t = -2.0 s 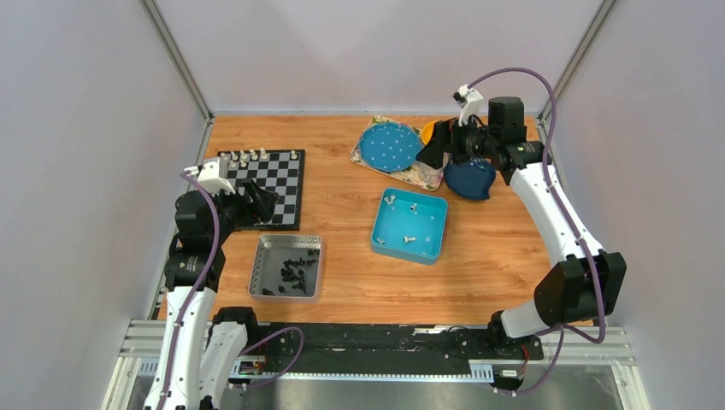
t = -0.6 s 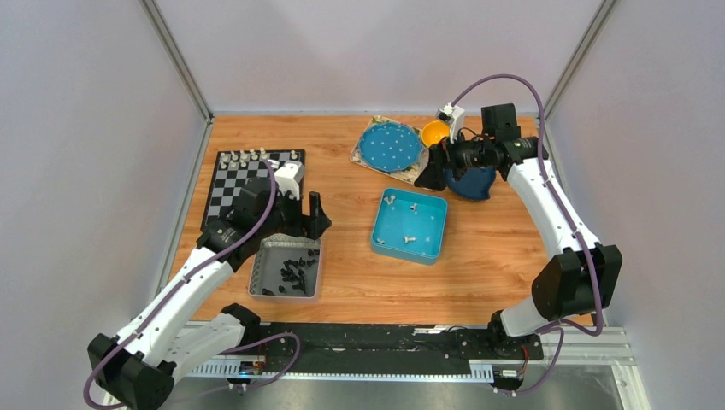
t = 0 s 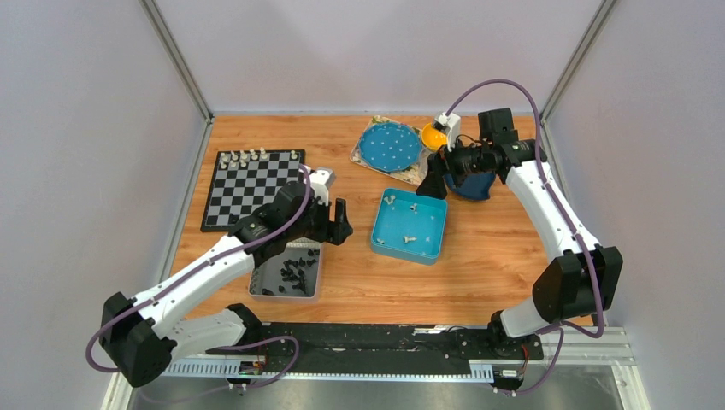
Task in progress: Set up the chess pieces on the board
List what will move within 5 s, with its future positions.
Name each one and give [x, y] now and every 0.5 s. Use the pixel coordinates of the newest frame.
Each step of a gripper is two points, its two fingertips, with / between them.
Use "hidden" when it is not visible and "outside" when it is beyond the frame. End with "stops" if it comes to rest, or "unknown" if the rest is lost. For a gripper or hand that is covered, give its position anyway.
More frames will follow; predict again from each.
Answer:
black chess piece: [301, 262] [301, 262] [301, 262] [301, 262] [301, 262] [301, 262] hidden hidden hidden [265, 217] [265, 217]
robot's left gripper: [329, 223]/[352, 229] [313, 235]/[324, 237] [287, 257]/[294, 258] [299, 258]/[306, 257] [298, 260]/[304, 260] [302, 260]/[302, 260] [296, 245]/[296, 245] [280, 225]/[280, 225] [279, 216]/[279, 216] stops
robot's right gripper: [417, 192]/[431, 173] [415, 204]/[428, 185] [413, 206]/[425, 187] stops

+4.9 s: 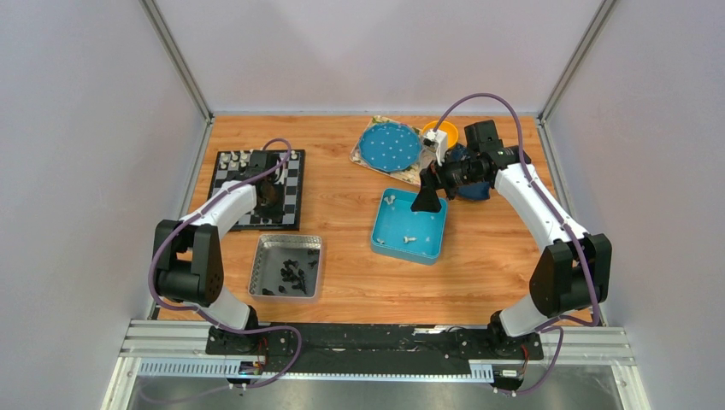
robot's left gripper: [276, 217]/[276, 217] [273, 218]/[277, 219] [272, 217]/[281, 217] [263, 201]/[288, 199] [274, 222]/[297, 221] [283, 249]/[303, 246] [285, 263]/[304, 256] [289, 266]/[306, 260] [285, 263]/[299, 257] [274, 274]/[287, 269] [276, 274]/[285, 272]
robot's right gripper: [411, 208]/[423, 190] [411, 208]/[423, 190] [412, 209]/[423, 190] [412, 203]/[422, 183] [393, 222]/[397, 195] [373, 248]/[371, 219] [367, 260]/[364, 230] [364, 266]/[360, 236] stops

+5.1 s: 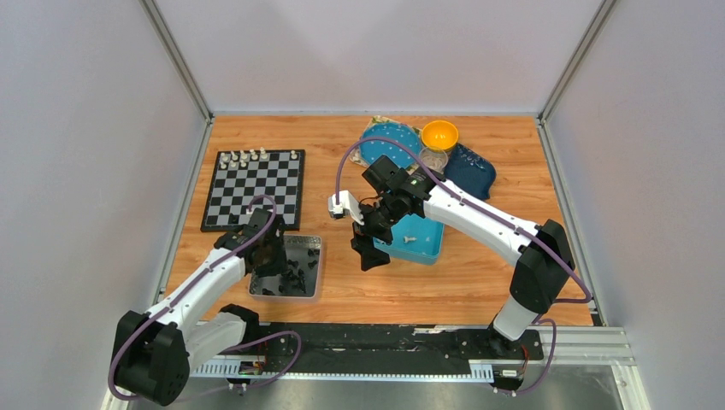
black chess piece: [287, 266] [287, 266] [287, 261] hidden hidden hidden hidden hidden hidden [211, 220] [211, 220]
robot's left gripper: [277, 272]/[286, 270] [281, 268]/[283, 268] [284, 258]/[285, 258] [278, 239]/[280, 238] [268, 224]/[270, 224] [254, 217]/[255, 216] [240, 210]/[241, 209] [219, 211]/[220, 210] [210, 212]/[211, 211] stops

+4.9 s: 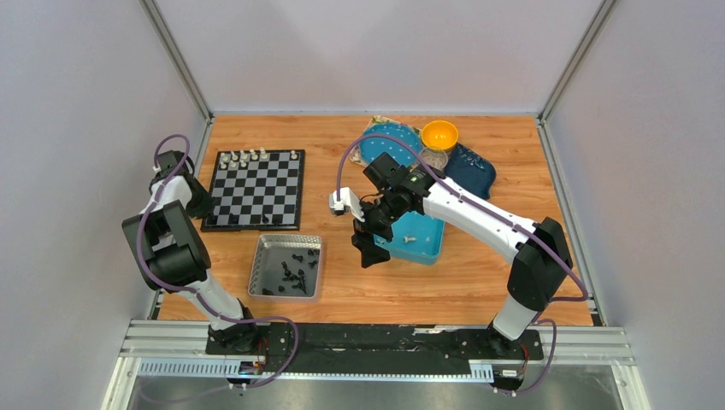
robot's left gripper: [208, 214]/[210, 213] [208, 215]/[209, 214] [205, 219]/[211, 215] [200, 219]/[214, 210] [218, 210]/[235, 199] [272, 244]/[285, 235] [290, 263]/[301, 252] [299, 246]/[308, 243] [305, 246]/[314, 245] [308, 251]/[314, 251] [307, 252]/[312, 252]
robot's right gripper: [362, 266]/[358, 237] [362, 267]/[358, 238] [362, 267]/[357, 239] [362, 267]/[357, 239] [359, 261]/[351, 230] [327, 250]/[323, 232] [326, 245]/[327, 231] [332, 243]/[334, 228] [337, 236]/[340, 221] stops

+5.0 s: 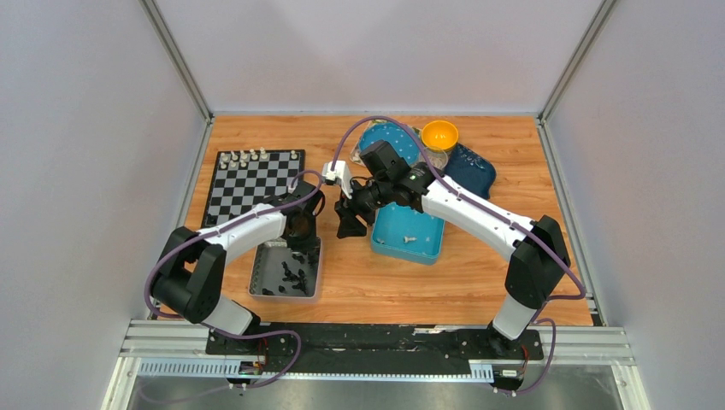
small black chess pawn: [313, 251] [313, 251] [313, 251] [308, 243] hidden hidden hidden hidden hidden [216, 205] [215, 207]
robot's left gripper: [308, 252]/[312, 252] [308, 250]/[313, 250] [310, 248]/[311, 248] [310, 246]/[311, 246] [290, 221]/[290, 221] [259, 207]/[259, 207] [245, 199]/[245, 198] [235, 196]/[236, 196] [226, 198]/[226, 198] [217, 201]/[218, 200] [214, 205]/[214, 204]

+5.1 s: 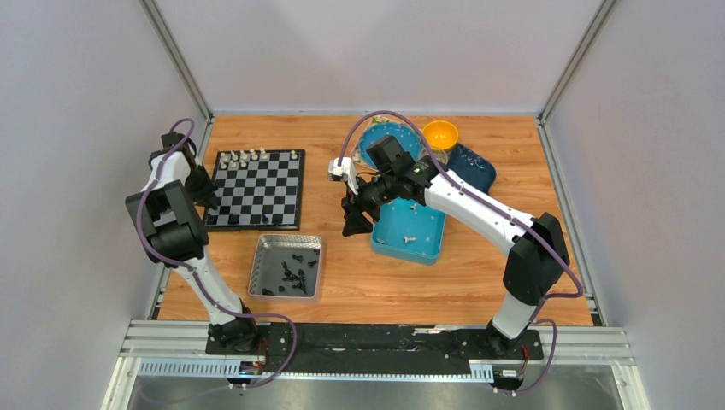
robot's left gripper: [213, 205]/[214, 205] [213, 208]/[214, 207] [207, 210]/[215, 206] [199, 188]/[217, 178] [253, 228]/[272, 219] [244, 235]/[263, 218] [225, 249]/[242, 226] [226, 255]/[242, 231] [228, 256]/[245, 233] [231, 255]/[248, 233] [264, 250]/[277, 232]
robot's right gripper: [343, 234]/[345, 219] [344, 233]/[345, 218] [344, 233]/[345, 218] [348, 241]/[346, 225] [355, 261]/[342, 244] [304, 252]/[304, 241] [292, 256]/[296, 247] [296, 261]/[301, 252] [297, 264]/[302, 256] [298, 261]/[300, 258] [299, 256]/[300, 252]

